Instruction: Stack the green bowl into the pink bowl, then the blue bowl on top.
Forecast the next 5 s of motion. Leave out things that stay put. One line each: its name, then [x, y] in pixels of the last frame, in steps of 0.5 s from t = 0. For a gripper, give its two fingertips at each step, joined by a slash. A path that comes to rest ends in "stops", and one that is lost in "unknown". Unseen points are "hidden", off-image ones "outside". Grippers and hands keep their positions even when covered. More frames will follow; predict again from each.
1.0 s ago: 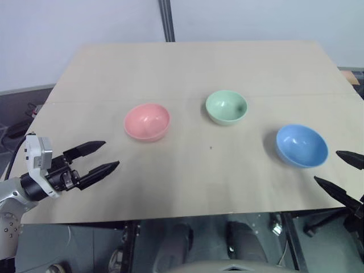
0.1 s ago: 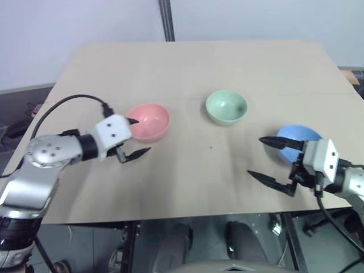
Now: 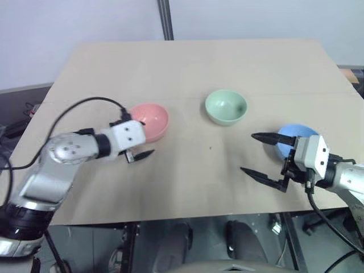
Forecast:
pink bowl: [147, 122] [148, 116] [200, 138] [208, 150] [206, 152] [206, 152] [206, 152] [205, 149] [207, 146] [214, 147] [216, 150]
green bowl: [226, 107] [226, 107] [226, 107] [226, 107] [219, 106] [223, 106] [221, 107] [206, 123] [206, 139] [215, 142] [217, 145]
blue bowl: [301, 146] [301, 146] [301, 146] [301, 146] [295, 142] [298, 144] [297, 144] [299, 145] [300, 145] [300, 143] [274, 138]
left gripper: [146, 123]/[155, 150] [153, 129]/[155, 135] [196, 157]/[197, 163] [210, 153]/[196, 183] [172, 128]/[178, 154] [155, 130]/[168, 152] [156, 130]/[169, 150] [159, 126]/[173, 146] [169, 124]/[180, 146] [174, 129]/[181, 153] [173, 132]/[177, 159]
right gripper: [251, 135]/[240, 167] [253, 131]/[238, 164] [260, 131]/[242, 161] [260, 134]/[243, 162] [251, 103]/[241, 130] [227, 113]/[227, 126] [223, 126]/[220, 132] [219, 129]/[216, 146] [248, 128]/[239, 151] [280, 144]/[266, 153] [257, 147]/[252, 151]

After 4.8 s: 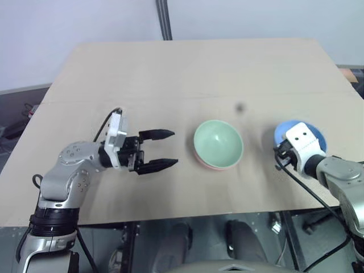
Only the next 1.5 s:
blue bowl: [300, 141] [235, 133] [217, 145] [216, 148]
left gripper: [175, 133]/[178, 160] [171, 130]/[177, 156] [169, 125]/[177, 149] [163, 122]/[177, 141]
right gripper: [278, 147]/[274, 150] [226, 148]/[220, 154] [226, 123]/[214, 145] [274, 130]/[255, 152]

